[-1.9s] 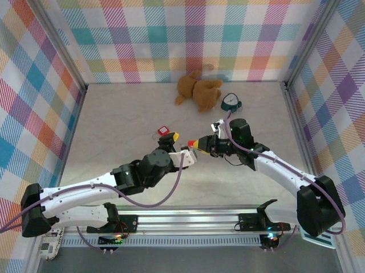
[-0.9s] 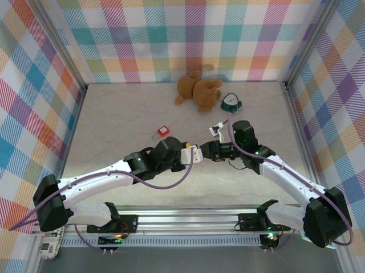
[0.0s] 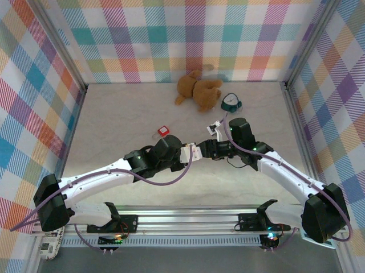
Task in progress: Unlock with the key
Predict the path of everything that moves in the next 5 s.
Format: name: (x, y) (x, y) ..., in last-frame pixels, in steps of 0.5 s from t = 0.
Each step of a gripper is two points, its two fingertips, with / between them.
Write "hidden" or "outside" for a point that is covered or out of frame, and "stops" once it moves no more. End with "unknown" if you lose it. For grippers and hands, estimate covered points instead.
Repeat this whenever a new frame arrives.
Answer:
robot's left gripper: (189, 150)/(190, 154) (189, 152)/(190, 156) (189, 151)/(190, 156) (176, 144)/(180, 153) (180, 151)/(180, 152) (172, 142)/(178, 158) (191, 147)/(194, 159) (194, 152)/(195, 155) (189, 148)/(190, 152) (191, 144)/(192, 148) (191, 144)/(192, 147)
robot's right gripper: (193, 152)/(197, 154) (192, 152)/(197, 153) (193, 152)/(197, 153) (195, 150)/(198, 151) (195, 149)/(198, 150) (196, 148)/(200, 149) (196, 150)/(200, 150) (196, 150)/(200, 151) (200, 145)/(209, 152) (195, 146)/(202, 155) (194, 147)/(195, 150)

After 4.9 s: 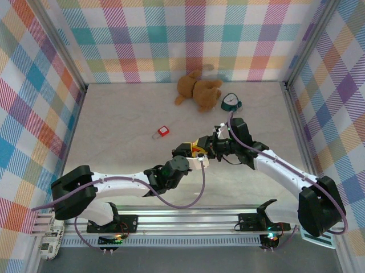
red padlock: (195, 150) (190, 148) (187, 149) (183, 151) (181, 153) (182, 155) stops
robot's left gripper: (191, 144)/(192, 147) (177, 146)/(186, 160) (142, 146)/(159, 155) (145, 148)/(162, 157) (147, 149)/(164, 157) (144, 148)/(161, 157) (127, 147)/(149, 150) (134, 156)/(154, 159) (138, 163)/(157, 165) stops
robot's right gripper: (194, 147)/(195, 150) (194, 147)/(196, 149) (180, 158)/(183, 159) (183, 151)/(186, 152) (184, 151)/(188, 153) (195, 152)/(206, 156) (211, 147)/(224, 149) (217, 139)/(224, 138) (214, 140)/(222, 139) (213, 149)/(219, 149) (211, 143)/(220, 143)

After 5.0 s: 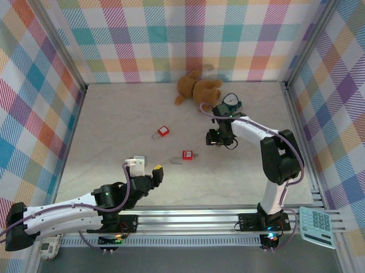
robot's left gripper: (140, 164)/(158, 166) (140, 164)/(159, 166) (140, 164)/(159, 166) (140, 164)/(159, 166) (141, 164)/(159, 166) (141, 164)/(159, 167) (141, 165)/(159, 167) (144, 161)/(163, 164) (167, 150)/(183, 163) (175, 141)/(187, 155) (181, 139)/(189, 148)
robot's right gripper: (210, 143)/(220, 143) (213, 145)/(223, 146) (202, 146)/(212, 148) (207, 141)/(215, 140) (210, 144)/(217, 142) (211, 144)/(214, 143) (212, 141)/(212, 141) (212, 135)/(213, 135) (200, 135)/(200, 134) (189, 139)/(189, 139) (182, 142)/(182, 142)

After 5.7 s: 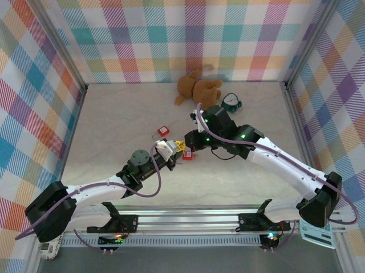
small metal key: (184, 142) (183, 141) (183, 140) (184, 141) (186, 145) (188, 148) (188, 148) (189, 147) (188, 147) (188, 147) (191, 138)
robot's left gripper: (183, 143)/(184, 144) (183, 145)/(183, 145) (183, 144)/(183, 144) (188, 146)/(188, 146) (189, 153)/(189, 153) (188, 155)/(189, 155) (189, 154)/(189, 155) (190, 152)/(190, 152) (190, 153)/(190, 153) (189, 150)/(191, 154) (177, 137)/(185, 148)
robot's right gripper: (185, 140)/(185, 140) (187, 139)/(187, 139) (191, 141)/(193, 140) (190, 144)/(193, 140) (187, 147)/(189, 144) (187, 146)/(190, 142) (190, 145)/(192, 141) (187, 147)/(189, 144) (187, 147)/(187, 146) (187, 146)/(187, 146) (192, 136)/(192, 136)

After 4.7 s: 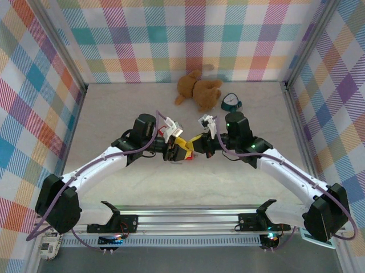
red padlock: (161, 132) (161, 132) hidden (161, 132) (161, 132) (161, 133) (161, 134) (162, 135) (164, 136) (156, 145) (158, 146)
small metal key: (188, 147) (193, 131) (200, 127) (203, 130) (202, 132) (202, 132) (201, 132) (199, 133) (195, 133) (176, 138) (164, 138)
robot's left gripper: (188, 146)/(191, 153) (166, 131)/(179, 142) (151, 111)/(169, 118) (158, 128)/(171, 135) (156, 126)/(168, 132) (160, 130)/(167, 133) (158, 132)/(166, 136) (158, 133)/(164, 136) (158, 139)/(164, 141) (154, 146)/(160, 149) (158, 145)/(164, 149)
robot's right gripper: (189, 144)/(189, 143) (195, 126)/(195, 126) (204, 123)/(204, 123) (206, 125)/(206, 125) (204, 127)/(204, 127) (204, 127)/(204, 127) (203, 128)/(204, 128) (203, 128)/(204, 128) (198, 128)/(198, 128) (180, 132)/(180, 132) (166, 134)/(166, 134)

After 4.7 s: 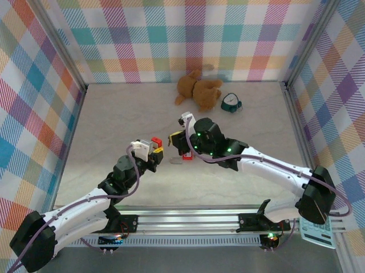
small metal key: (169, 142) (162, 137) (161, 137) (163, 141) (164, 143) (164, 143) (163, 144) (162, 143) (160, 139) stops
robot's right gripper: (172, 136)/(172, 136) (164, 129)/(164, 129) (162, 131)/(162, 131) (165, 136)/(165, 136) (166, 138)/(166, 137) (165, 139)/(166, 139) (165, 139)/(166, 139) (163, 138)/(163, 138) (161, 133)/(162, 133) (160, 135)/(160, 135) (161, 137)/(161, 136)

